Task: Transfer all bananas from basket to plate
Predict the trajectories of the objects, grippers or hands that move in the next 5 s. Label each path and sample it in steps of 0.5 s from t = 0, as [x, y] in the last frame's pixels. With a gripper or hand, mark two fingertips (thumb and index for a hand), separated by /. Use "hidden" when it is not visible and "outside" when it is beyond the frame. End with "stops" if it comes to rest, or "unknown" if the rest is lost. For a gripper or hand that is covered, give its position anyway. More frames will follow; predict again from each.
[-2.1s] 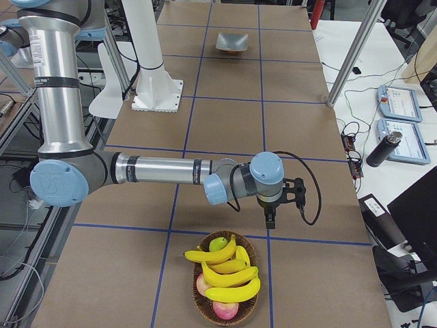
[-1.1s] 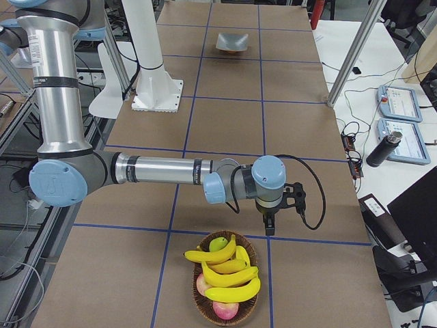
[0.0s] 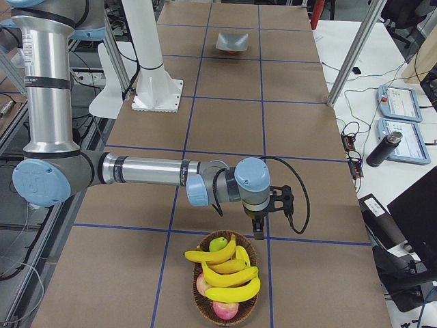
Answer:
yellow banana: [234, 293] hidden hidden hidden hidden hidden [234, 293] [236, 291] [238, 290] [248, 283] [260, 275]
robot's right gripper: [258, 209]/[259, 234] [250, 218]/[254, 244] [247, 237]/[249, 266] [241, 262]/[242, 292] [235, 277]/[236, 305] [230, 281]/[231, 308] [226, 284]/[228, 310] [225, 288]/[227, 305] [227, 289]/[228, 302] [236, 286]/[236, 300] [246, 277]/[247, 291]

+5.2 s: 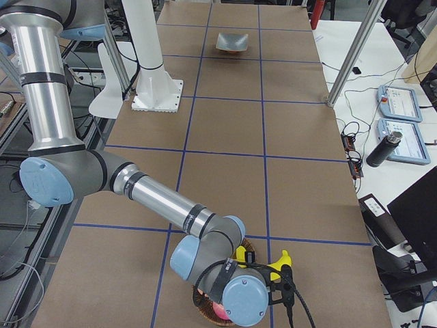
yellow banana: [265, 271] [284, 210] [279, 162] [272, 115] [263, 92] [254, 78] [251, 72] [250, 70] stops
robot's left gripper: outside outside [259, 4]/[262, 6] [257, 25]/[262, 27] [255, 43]/[262, 44] [254, 56]/[262, 57] [255, 61]/[263, 62] [253, 64]/[261, 66] [251, 67]/[260, 69] [253, 71]/[258, 72] [253, 71]/[257, 71]
robot's right gripper: [252, 266]/[253, 280] [273, 207]/[273, 219] [272, 147]/[273, 157] [266, 105]/[266, 113] [251, 84]/[250, 92] [242, 73]/[241, 81] [241, 68]/[240, 76] [241, 65]/[240, 73] stops

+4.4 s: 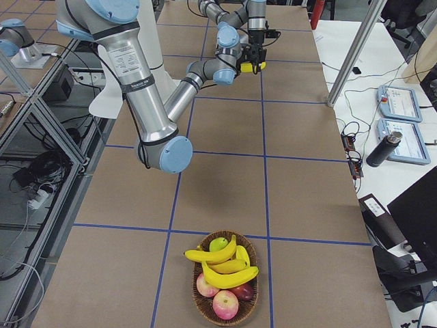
yellow banana: [250, 68] [250, 68] [249, 67] [248, 61] [244, 50] [240, 40] [237, 32] [236, 34] [234, 36] stops
robot's left gripper: [252, 70]/[259, 71] [253, 71]/[257, 71] [253, 70]/[257, 71] [251, 61]/[254, 62] [251, 40]/[253, 40] [244, 32]/[245, 34] [242, 33]/[244, 36] [241, 35]/[243, 37] [239, 38]/[240, 40] [238, 36]/[239, 41] [237, 34]/[238, 40]
robot's right gripper: [240, 64]/[239, 72] [241, 64]/[240, 72] [239, 58]/[238, 76] [238, 70]/[235, 89] [246, 99]/[243, 117] [254, 114]/[250, 132] [258, 120]/[254, 137] [258, 120]/[254, 138] [259, 120]/[255, 137] [260, 119]/[256, 137] [262, 118]/[258, 137]

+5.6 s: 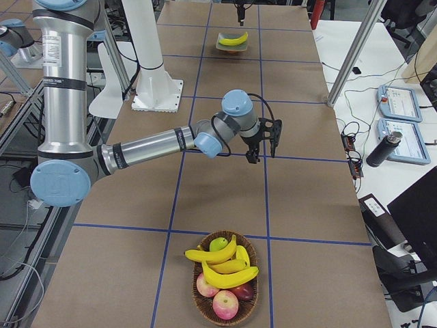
yellow banana: [229, 278] [229, 278] [229, 278] [229, 278] [229, 278] [228, 278] [228, 279] [231, 276] [235, 273] [238, 269] [249, 233]
human hand: outside outside outside outside outside outside outside outside outside [60, 131]/[57, 135] [70, 129]/[67, 134]
robot's left gripper: [239, 23]/[241, 26] [243, 17]/[244, 20] [243, 16]/[245, 19] stops
robot's right gripper: [263, 139]/[258, 159] [251, 202]/[250, 227] [231, 243]/[229, 269] [219, 258]/[217, 284] [219, 264]/[214, 291] [217, 268]/[212, 293] [216, 271]/[212, 290] [217, 273]/[214, 286] [221, 269]/[218, 282] [224, 269]/[222, 282] [236, 241]/[234, 254]

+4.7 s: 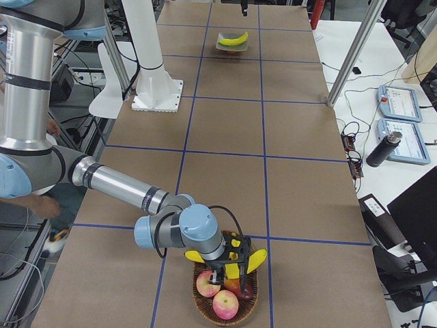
yellow banana: [240, 268] [253, 218] [267, 168] [271, 112] [268, 84] [264, 69] [263, 62] [263, 59] [263, 56] stops
human hand: [60, 131]/[57, 135] [75, 128]/[72, 133] [89, 125]/[87, 130] outside outside [114, 113]/[112, 117] stops
robot's left gripper: [244, 13]/[245, 16] [246, 14]/[248, 17] [256, 20]/[262, 21] [259, 30]/[266, 31] [259, 42]/[268, 42] [260, 51]/[270, 50] [263, 57]/[274, 55] [264, 59]/[275, 57] [265, 62]/[273, 61] stops
robot's right gripper: [228, 263]/[226, 276] [239, 228]/[238, 240] [253, 168]/[252, 179] [263, 106]/[261, 116] [254, 78]/[251, 86] [253, 64]/[249, 72] [252, 58]/[248, 66] [252, 54]/[248, 62] [252, 52]/[248, 60] [253, 52]/[248, 60] [253, 58]/[245, 76]

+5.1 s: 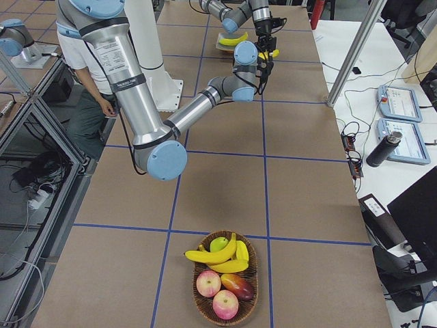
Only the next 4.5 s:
yellow banana: [262, 55] [250, 44] [240, 34] [239, 35] [238, 36] [237, 39] [236, 42] stops
robot's left gripper: [265, 62]/[270, 61] [254, 50]/[259, 49] [246, 40]/[249, 41] [245, 40]/[248, 42] [244, 40]/[246, 42] [242, 39]/[245, 41] [242, 40]/[244, 42] [241, 39]/[245, 42] [240, 36]/[245, 41] [242, 25]/[246, 28]
robot's right gripper: [254, 62]/[245, 79] [258, 102]/[251, 122] [263, 135]/[257, 155] [265, 141]/[260, 161] [267, 141]/[261, 162] [267, 142]/[261, 163] [267, 143]/[261, 163] [268, 143]/[262, 164] [270, 144]/[263, 165] [263, 166]/[257, 188]

